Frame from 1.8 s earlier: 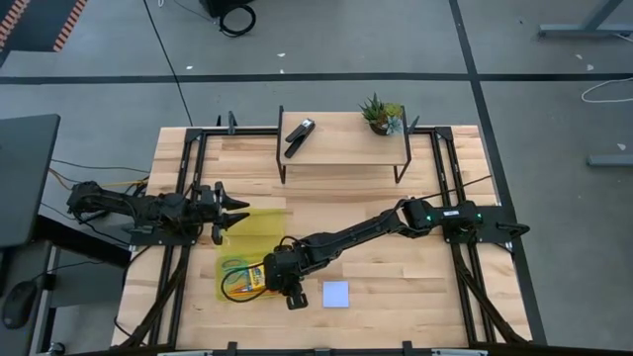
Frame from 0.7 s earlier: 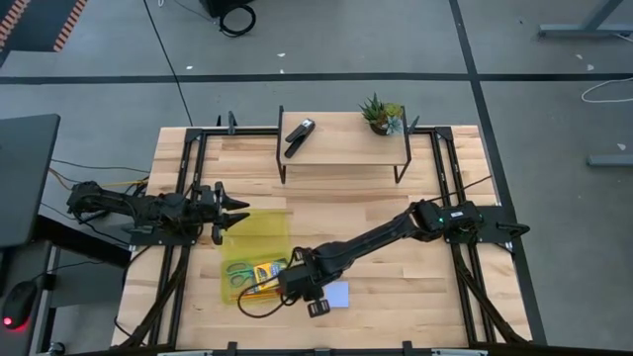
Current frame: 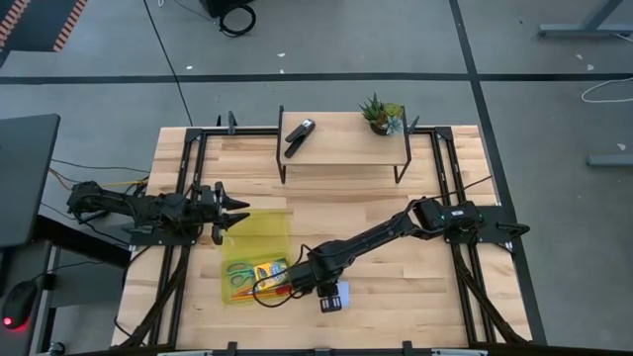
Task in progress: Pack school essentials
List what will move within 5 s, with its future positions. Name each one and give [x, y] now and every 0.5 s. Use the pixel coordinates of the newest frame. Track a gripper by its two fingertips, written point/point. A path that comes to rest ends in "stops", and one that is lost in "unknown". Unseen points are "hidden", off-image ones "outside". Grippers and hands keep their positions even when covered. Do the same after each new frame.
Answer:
light blue sticky note pad: [335, 294] [335, 294] [336, 293] [336, 293] [315, 291] [279, 288] [253, 286] [235, 287] [240, 285] stops
robot's right gripper: [326, 292]/[325, 284] [330, 286]/[329, 278] [330, 291]/[329, 283] [329, 285]/[329, 283] [321, 277]/[321, 277] [278, 279]/[278, 279] [249, 273]/[249, 273] [232, 273]/[232, 273] [237, 275]/[237, 274] [243, 270]/[242, 269] [246, 273]/[243, 269]

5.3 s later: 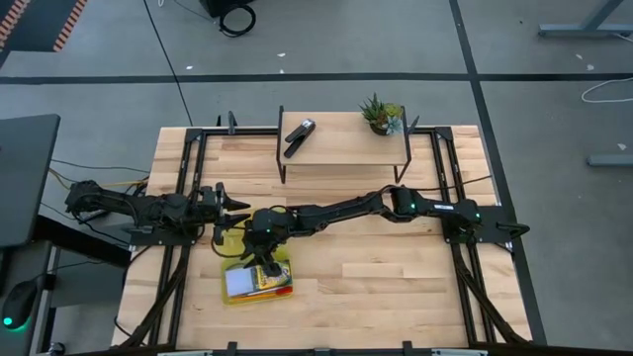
robot's right gripper: [244, 268]/[241, 260] [247, 267]/[244, 258] [268, 252]/[266, 245] [297, 236]/[297, 228] [352, 217]/[352, 210] [383, 205]/[383, 198] [396, 198]/[396, 192] [397, 185]/[398, 180] stops

